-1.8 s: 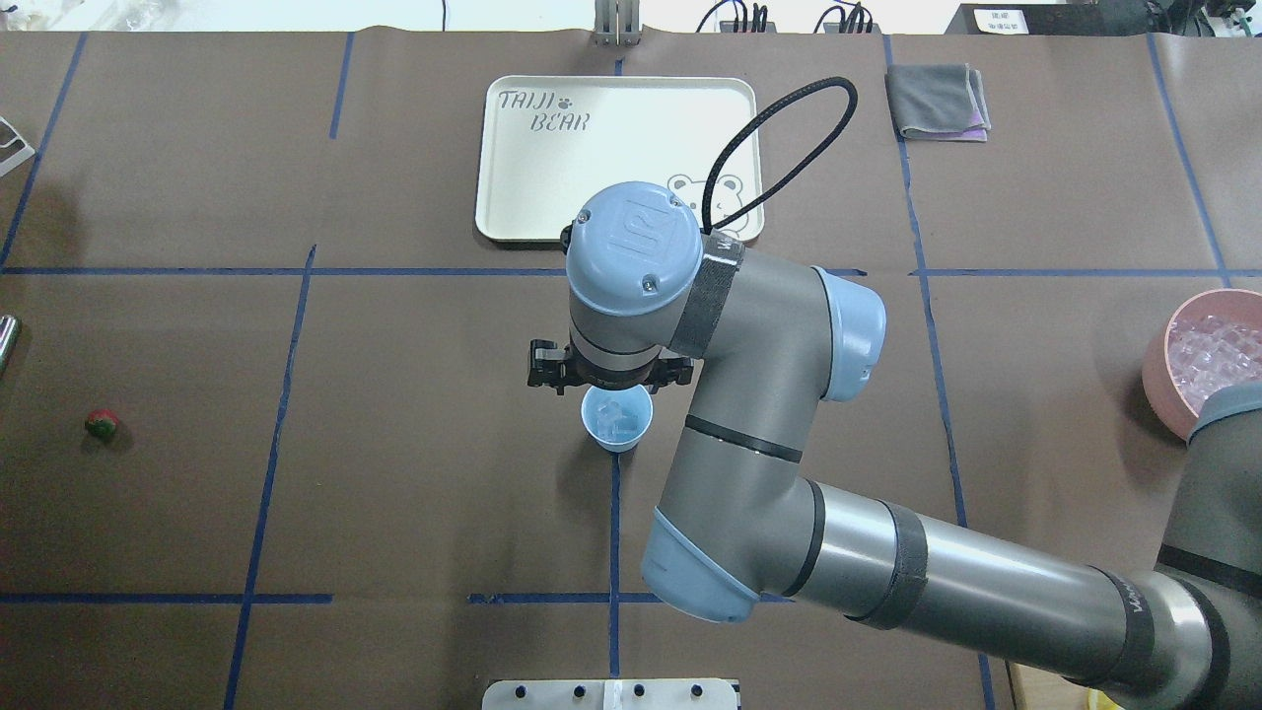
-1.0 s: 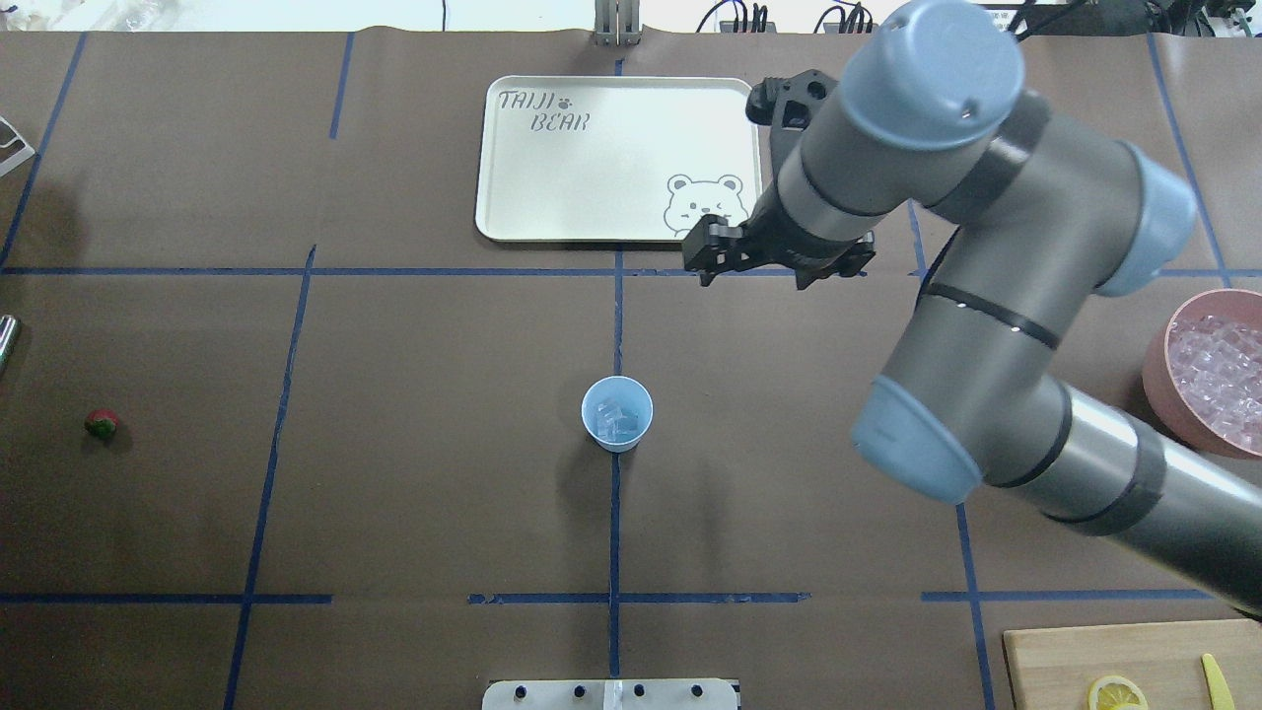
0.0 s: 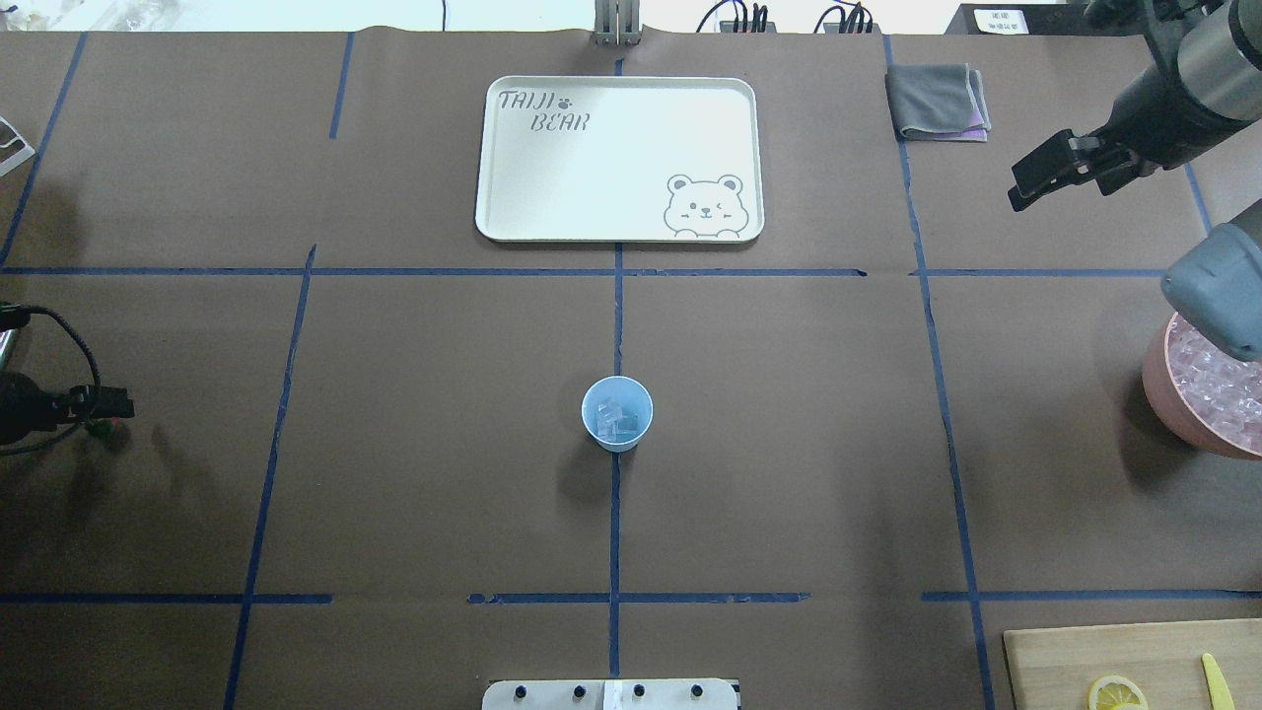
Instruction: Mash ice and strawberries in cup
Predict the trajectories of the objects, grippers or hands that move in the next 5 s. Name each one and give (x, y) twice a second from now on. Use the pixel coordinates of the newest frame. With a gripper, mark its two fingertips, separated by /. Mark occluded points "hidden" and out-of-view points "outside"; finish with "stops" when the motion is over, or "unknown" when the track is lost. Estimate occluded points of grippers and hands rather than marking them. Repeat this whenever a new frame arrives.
red strawberry: (103, 424) (103, 424) (103, 424) (103, 421) (167, 414) (334, 404) (502, 395) (572, 406) (616, 417) (624, 424) (627, 428)
robot's left gripper: (55, 420)/(126, 408) (62, 422)/(128, 412) (73, 421)/(125, 413) (88, 418)/(114, 413) (115, 405)/(141, 401) (267, 346)/(296, 340) (494, 390)/(522, 380) (587, 406)/(614, 397) (605, 419)/(631, 410) (600, 419)/(633, 408) (570, 404)/(644, 379)
robot's right gripper: (1014, 202)/(1095, 187) (1016, 203)/(1098, 188) (1016, 205)/(1098, 189) (1018, 206)/(1099, 191) (1043, 209)/(1125, 194) (1171, 232)/(1251, 210) outside outside stops

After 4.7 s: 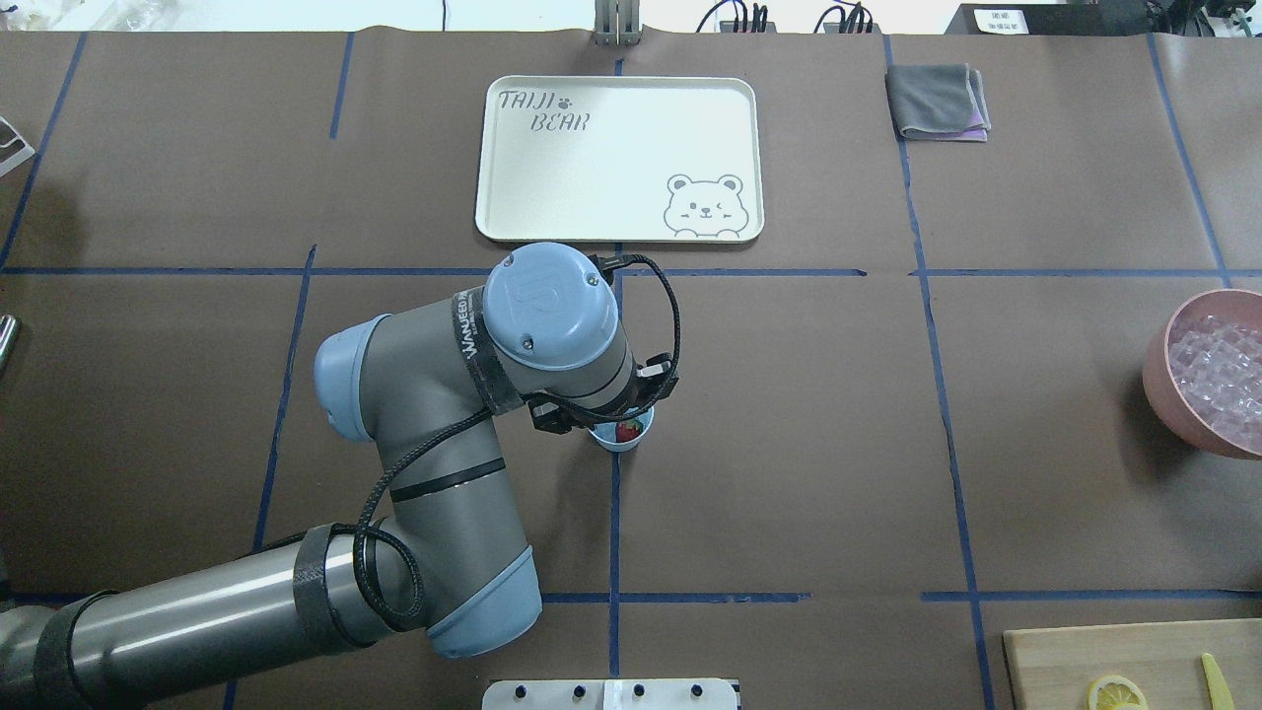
robot's left gripper: (588, 418)/(642, 400) (537, 382)/(615, 358) (394, 352)/(478, 345) (224, 315)/(309, 322) (50, 307)/(138, 322) outside/(58, 346) outside/(17, 345) outside/(13, 345) outside/(12, 350) stops

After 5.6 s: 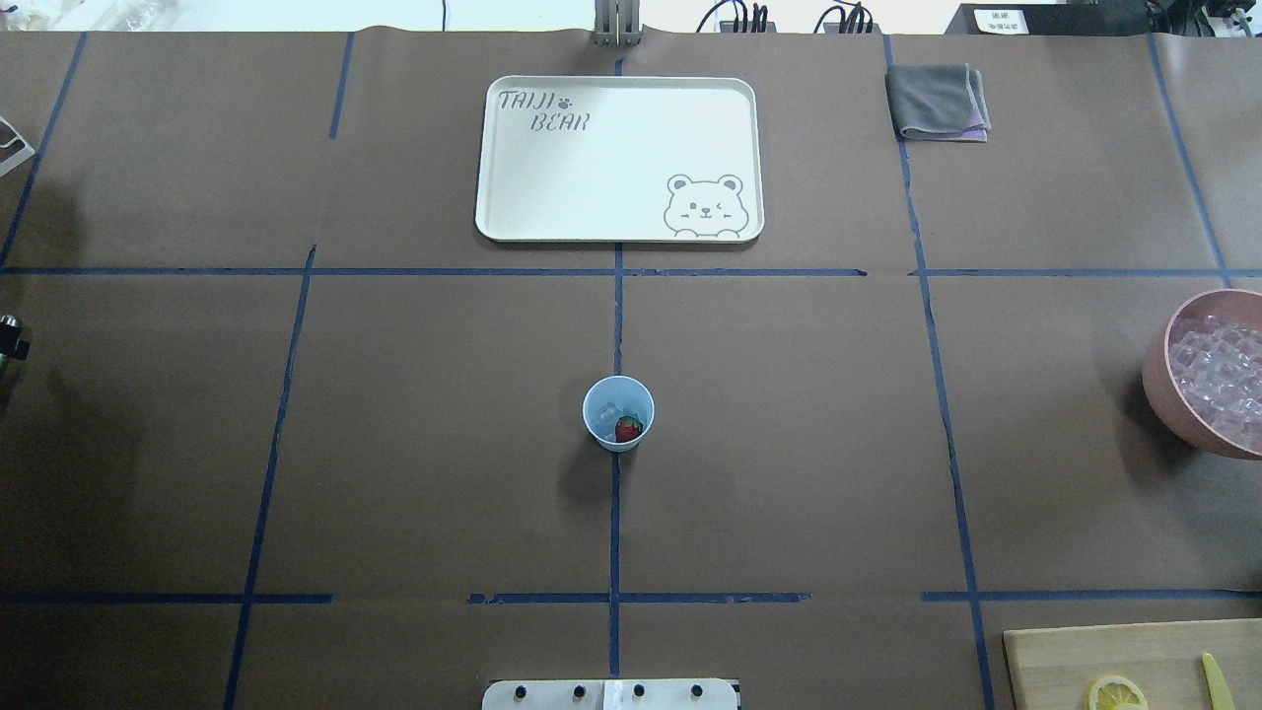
steel muddler with black tip: (2, 349) (2, 349) (2, 349) (2, 349) (2, 349) (2, 349) (9, 370) (38, 304) (110, 160) (215, 107) (350, 126)
robot's left gripper: outside/(20, 353) outside/(22, 353) outside/(21, 355) outside/(20, 356) outside/(14, 356) outside/(6, 356) (7, 346)/(27, 347) (48, 257)/(67, 260) (119, 93)/(138, 99) (219, 32)/(243, 40) (344, 46)/(369, 53)

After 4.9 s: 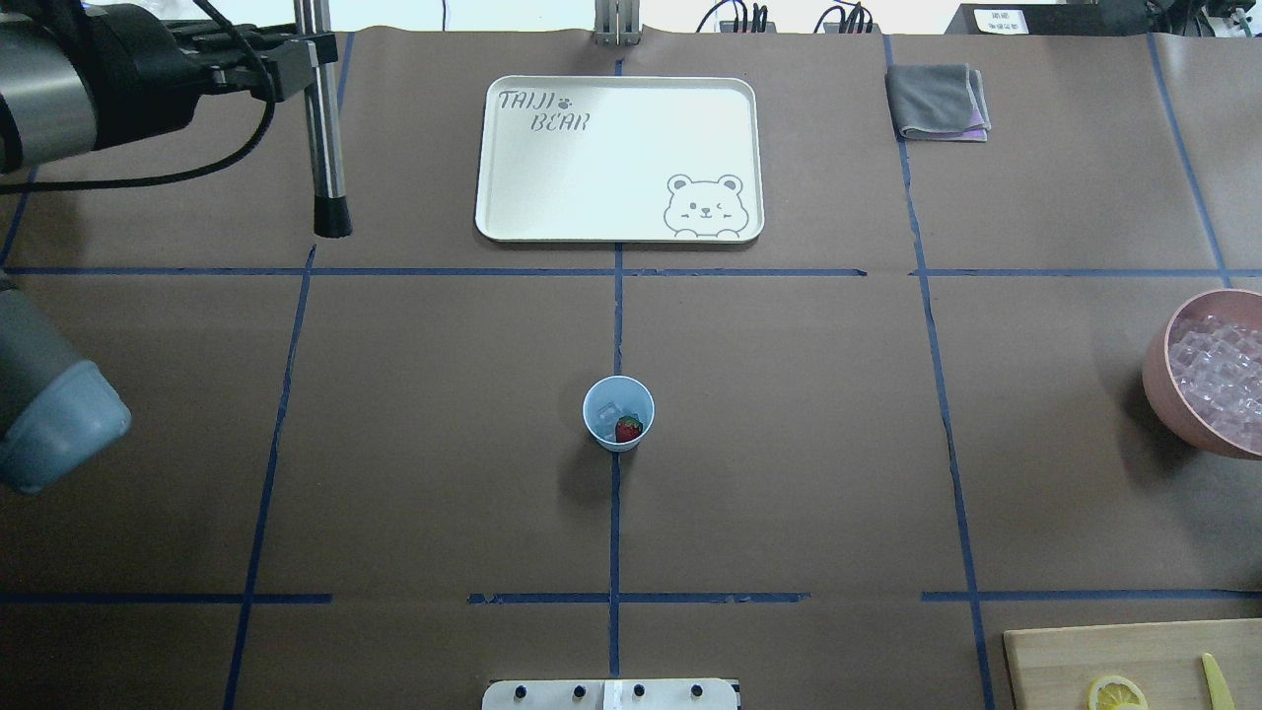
steel muddler with black tip: (323, 118) (442, 165) (547, 275) (570, 295) (593, 314) (606, 337) (609, 347) stops
robot's left gripper: (321, 40)/(346, 47) (425, 109)/(448, 116) (529, 223)/(552, 233) (574, 250)/(598, 260) (585, 265)/(608, 275) (592, 292)/(615, 302) (595, 301)/(618, 311) stops

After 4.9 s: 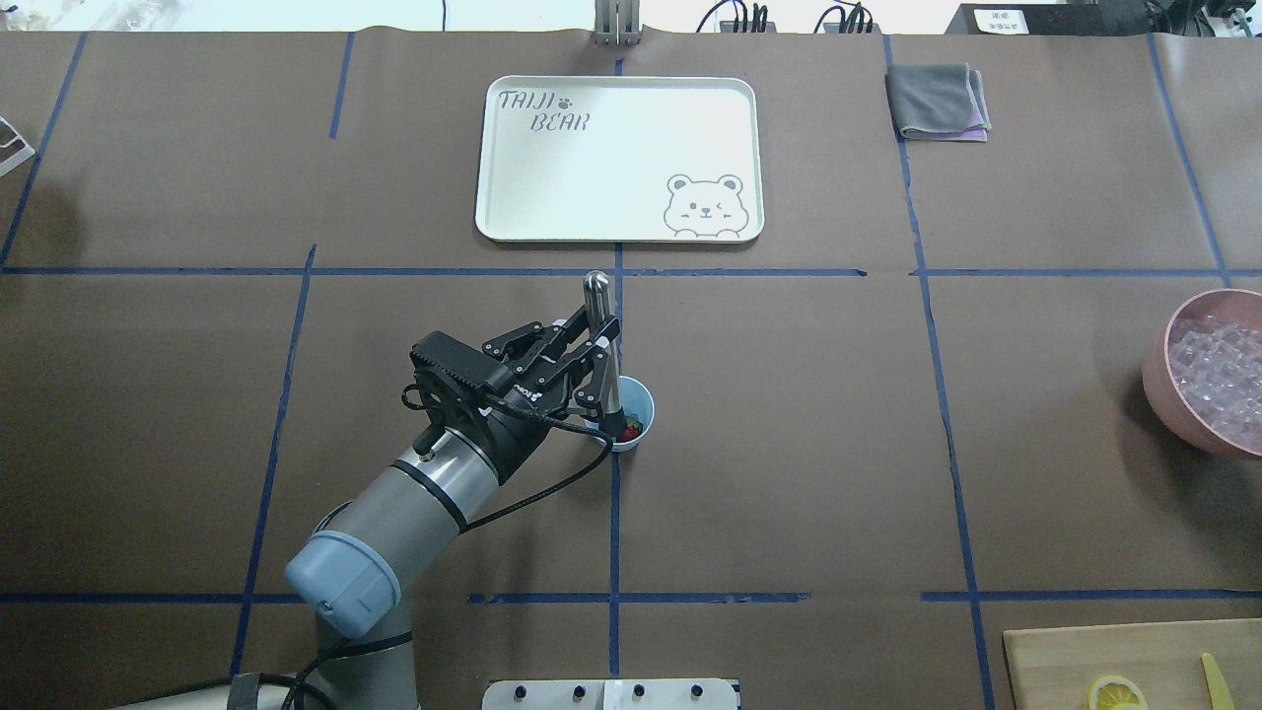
steel muddler with black tip: (605, 355) (612, 343) (566, 264) (487, 205) (307, 252) (126, 299) (49, 321) (17, 332) (1, 338) stops
robot's left gripper: (593, 310)/(615, 320) (599, 300)/(621, 310) (588, 220)/(612, 231) (476, 129)/(497, 135) (285, 144)/(304, 141) (107, 233)/(125, 224) (10, 324)/(30, 322) outside/(6, 350) outside outside outside

